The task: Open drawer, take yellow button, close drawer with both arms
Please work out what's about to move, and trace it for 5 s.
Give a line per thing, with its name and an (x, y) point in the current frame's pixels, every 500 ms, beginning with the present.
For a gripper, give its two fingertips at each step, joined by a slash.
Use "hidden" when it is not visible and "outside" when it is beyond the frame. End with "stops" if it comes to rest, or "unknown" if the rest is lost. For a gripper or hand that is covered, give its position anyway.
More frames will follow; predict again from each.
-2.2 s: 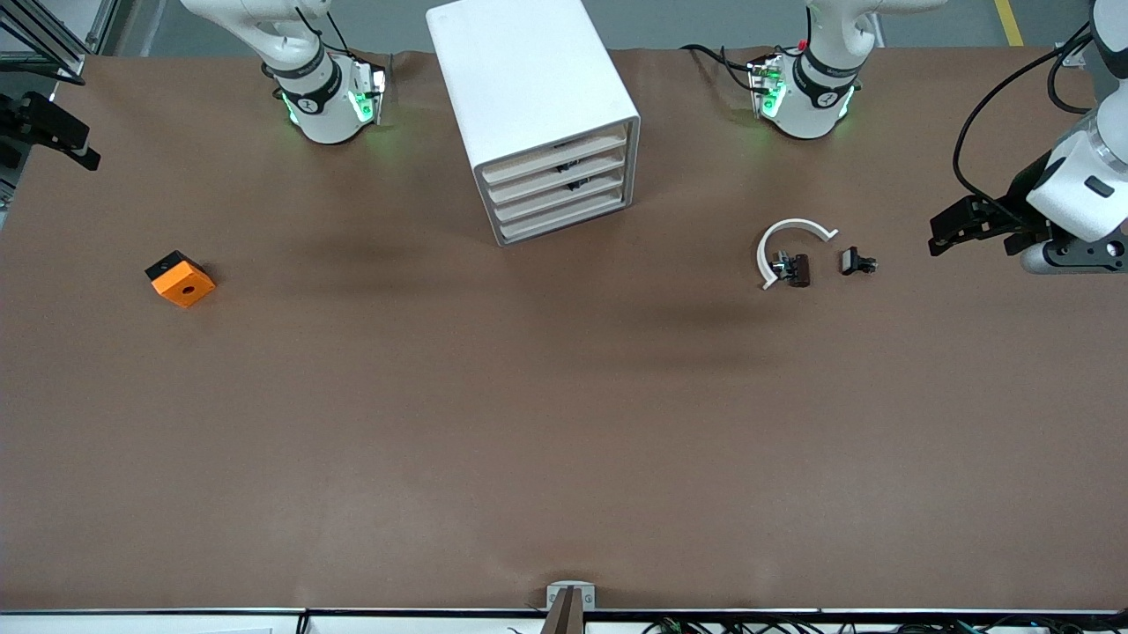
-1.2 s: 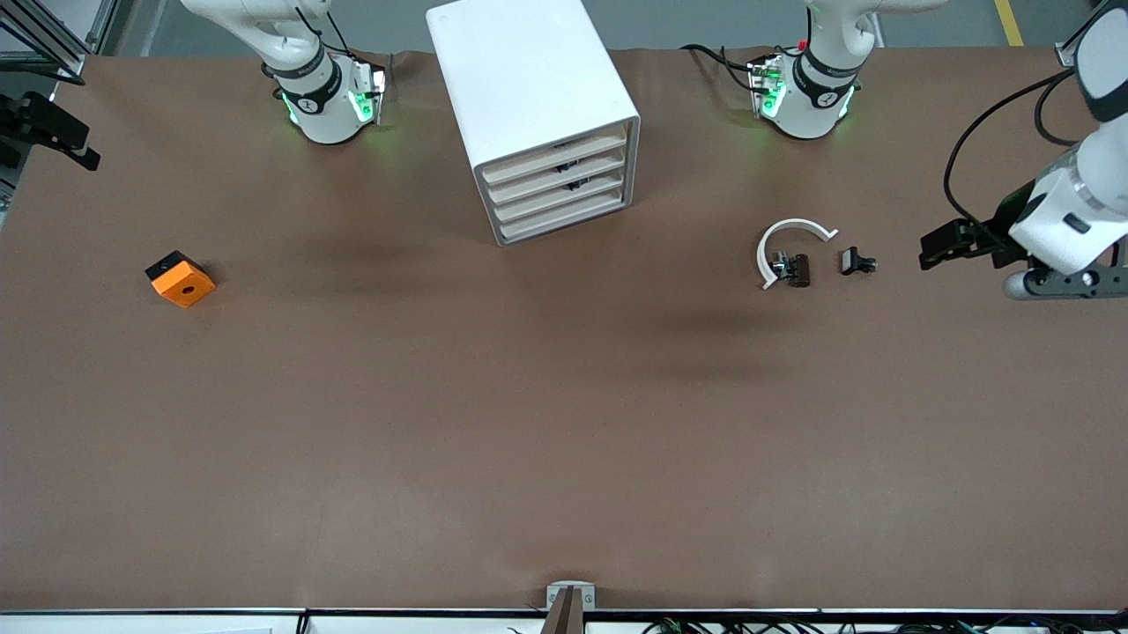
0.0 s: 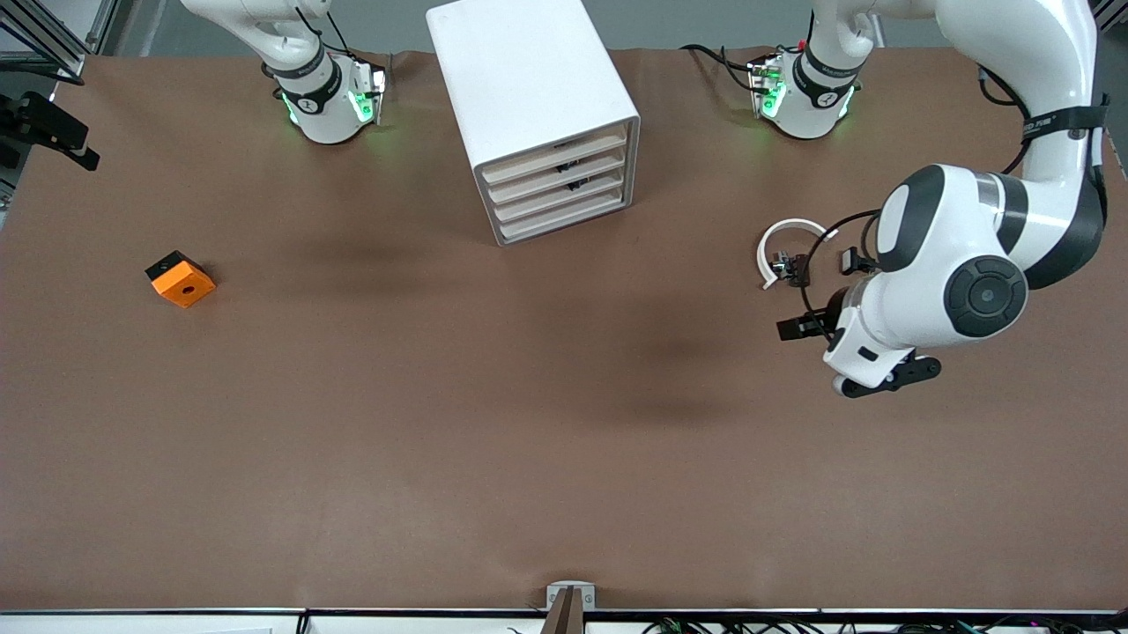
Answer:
robot's left gripper: (786, 327)/(841, 312) (716, 316)/(759, 281) (679, 318)/(703, 268) (661, 282)/(672, 234) (647, 225)/(656, 188) (631, 192)/(639, 157) (616, 181)/(621, 148) (610, 166)/(613, 139) (608, 142)/(609, 125) (607, 131)/(607, 126) (609, 141)/(610, 135)
robot's right gripper: (20, 162)/(94, 164) (18, 162)/(93, 165) (17, 162)/(92, 165) (16, 162)/(91, 165) (14, 162)/(90, 164) (14, 161)/(90, 164) (12, 168)/(87, 172) (43, 206)/(113, 209) (71, 242)/(136, 245) (67, 243)/(134, 248) (78, 242)/(144, 249)

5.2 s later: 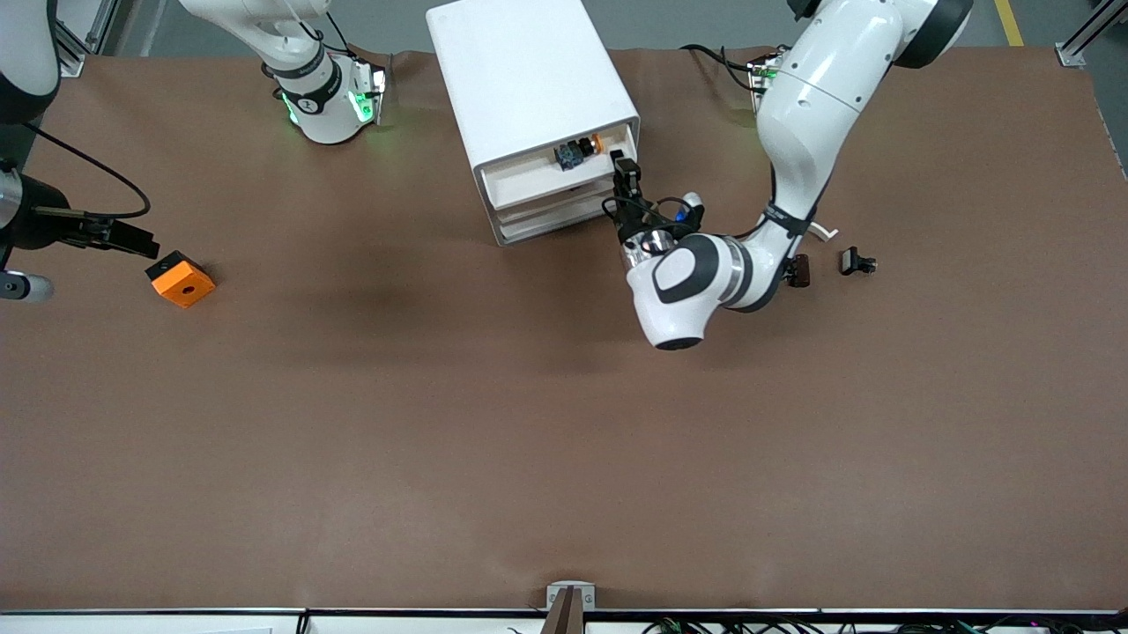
yellow push button with dark body: (578, 151) (583, 163) (588, 175) stops
robot's left gripper: (613, 156)/(614, 150) (620, 187)/(620, 181) (621, 200)/(623, 185) (628, 234)/(641, 192) (653, 262)/(686, 219) (673, 321)/(712, 288) (690, 375)/(731, 353) (698, 396)/(742, 379) stops
robot's right gripper: (89, 241)/(154, 251) (132, 236)/(195, 254) (209, 230)/(265, 254) (327, 229)/(378, 261) (426, 209)/(470, 247) (494, 192)/(530, 232) (521, 180)/(555, 220) (546, 179)/(578, 219) (555, 170)/(588, 210) (561, 167)/(593, 206) (566, 165)/(598, 204)

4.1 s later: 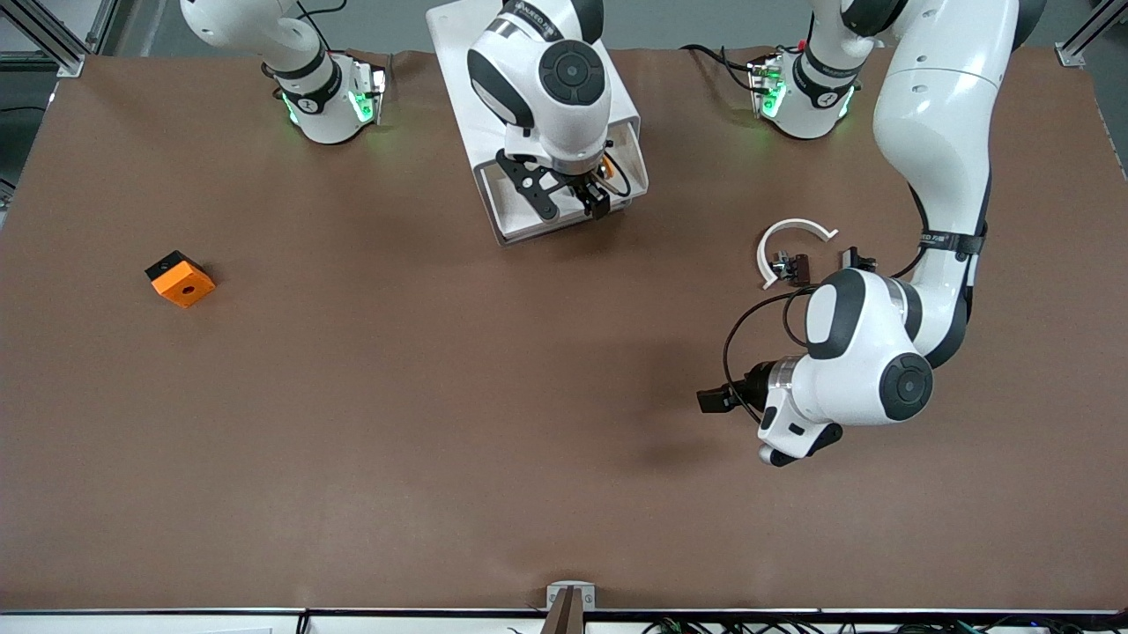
yellow push button with dark body: (589, 176) (589, 176) (589, 176) (589, 176) (589, 176) (589, 176) (589, 177) (596, 181) (518, 223) (373, 294) (244, 359)
robot's left gripper: (700, 397)/(744, 380) (703, 398)/(746, 380) (705, 398)/(748, 380) (705, 398)/(748, 380) (708, 399)/(751, 381) (708, 399)/(751, 381) (709, 399)/(751, 381) (708, 399)/(751, 381) (707, 400)/(749, 381) (704, 392)/(749, 375) (673, 360)/(721, 343)
robot's right gripper: (557, 169)/(589, 209) (563, 165)/(595, 204) (567, 165)/(599, 204) (569, 162)/(601, 201) (569, 162)/(601, 200) (574, 169)/(596, 196) (577, 173)/(593, 194) (583, 174)/(597, 192) (532, 216)/(549, 234) (340, 317)/(363, 328) (224, 371)/(247, 377)

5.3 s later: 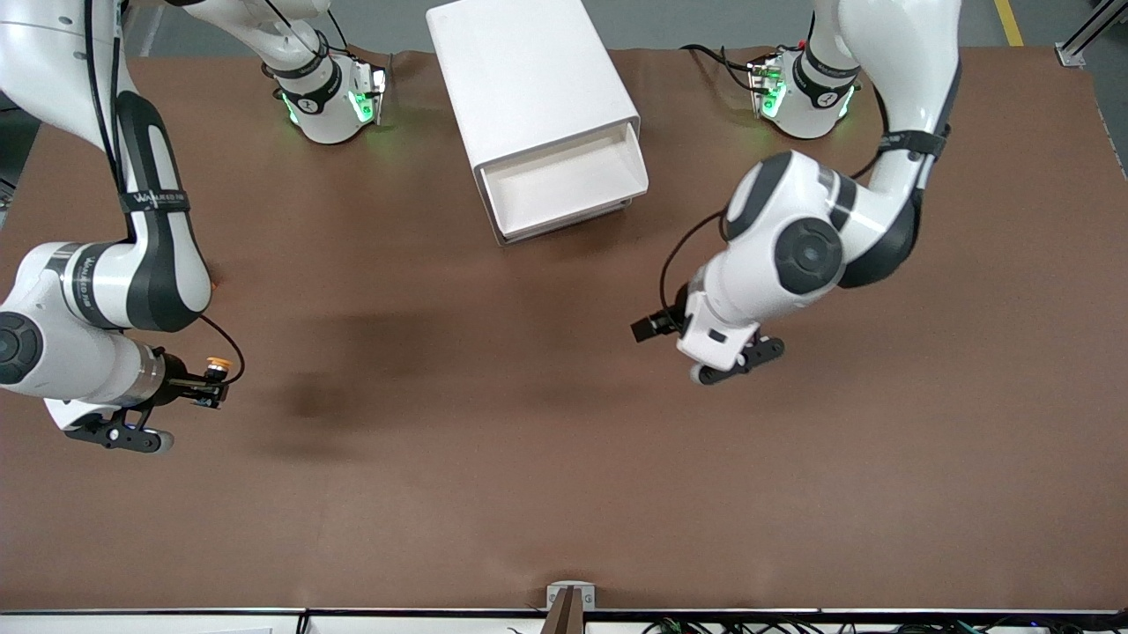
white cabinet drawer: (564, 180) (564, 180) (564, 180) (564, 180) (562, 175) (559, 164) (556, 155) stops
robot's left gripper: (642, 333)/(692, 314) (599, 299)/(649, 281) (571, 269)/(621, 255) (549, 232)/(599, 221) (537, 216)/(587, 205) (527, 198)/(576, 187) (516, 179)/(564, 168) (515, 178)/(563, 166) (521, 205)/(570, 190) (598, 283)/(648, 265) (726, 297)/(781, 285)
robot's right gripper: (197, 388)/(220, 393) (196, 398)/(217, 401) (197, 402)/(217, 404) (193, 403)/(222, 406) (173, 396)/(221, 400) (108, 347)/(165, 351) (59, 304)/(125, 308) (52, 289)/(120, 292) (29, 271)/(103, 273) (6, 254)/(78, 258) (6, 212)/(79, 215)

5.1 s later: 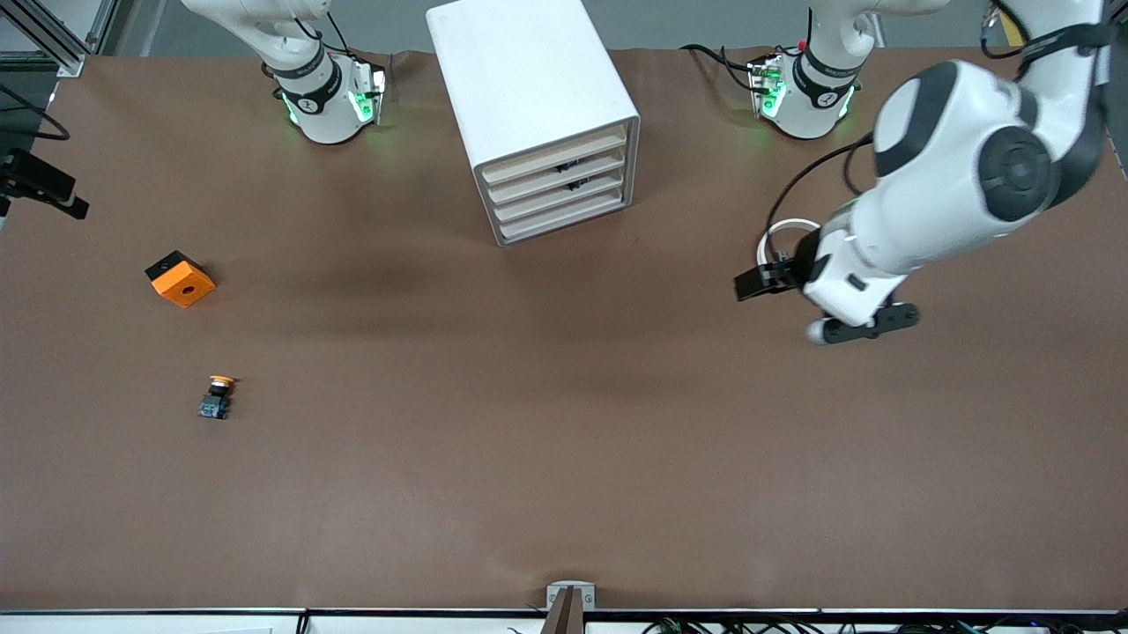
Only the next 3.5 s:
robot's left gripper: (739, 295)/(794, 284) (838, 254)/(899, 254) (888, 224)/(949, 226) (914, 239)/(979, 240) (936, 246)/(1007, 246) stops
robot's right gripper: (10, 210)/(83, 212) (19, 191)/(94, 192) stops

